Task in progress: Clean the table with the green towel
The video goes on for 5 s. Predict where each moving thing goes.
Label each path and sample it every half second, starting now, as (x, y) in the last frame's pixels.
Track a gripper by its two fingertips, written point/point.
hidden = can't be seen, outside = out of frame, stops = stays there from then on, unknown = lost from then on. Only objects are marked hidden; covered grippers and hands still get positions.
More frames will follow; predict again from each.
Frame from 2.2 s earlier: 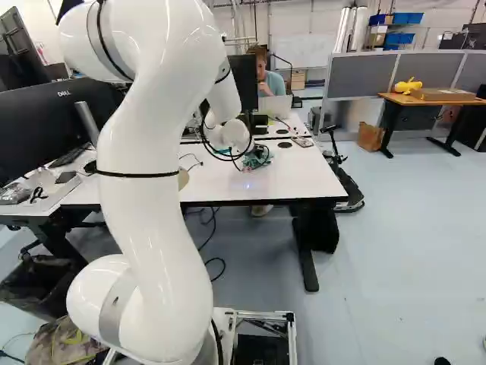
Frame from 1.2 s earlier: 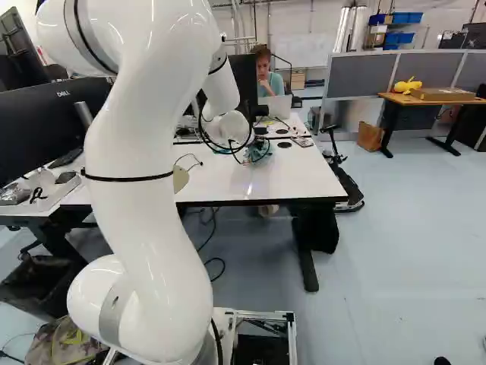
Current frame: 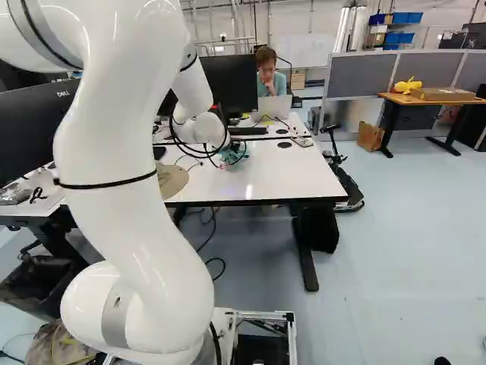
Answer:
green towel: (233, 155) (226, 157) (226, 157) (228, 157) (230, 157) (234, 153) (240, 147) (241, 145) (240, 150) stops
robot's right gripper: (234, 153)/(238, 152) (225, 155)/(229, 155) (226, 155)/(230, 155) (228, 155)/(232, 155) (228, 155)/(232, 155) (233, 148)/(238, 148) (242, 144)/(246, 145) (241, 141)/(245, 142) (242, 147)/(245, 148) (242, 150)/(246, 151) (241, 152)/(245, 153)

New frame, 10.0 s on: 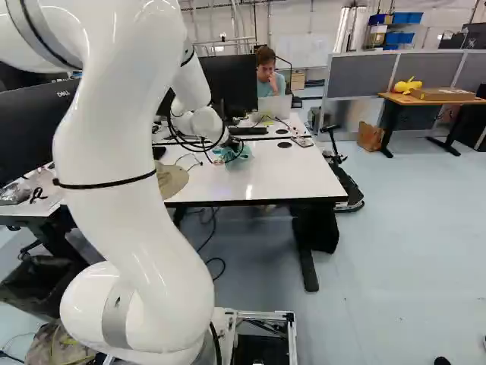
green towel: (235, 153) (230, 157) (227, 161) (226, 162) (228, 163) (231, 165) (235, 167) (236, 173) stops
robot's right gripper: (235, 151)/(239, 152) (229, 156)/(233, 156) (226, 161)/(230, 161) (226, 161)/(230, 162) (226, 161)/(230, 162) (229, 163)/(234, 163) (234, 165)/(239, 165) (224, 163)/(248, 166) (221, 161)/(250, 166) (218, 155)/(248, 160) (210, 158)/(241, 161)

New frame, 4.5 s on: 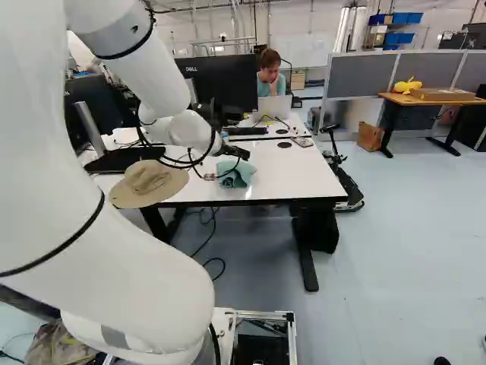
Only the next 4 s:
robot's right gripper: (218, 155)/(248, 160) (210, 158)/(241, 161) (208, 159)/(240, 162) (209, 161)/(241, 164) (210, 164)/(242, 167) (210, 169)/(243, 171) (209, 173)/(242, 173) stops

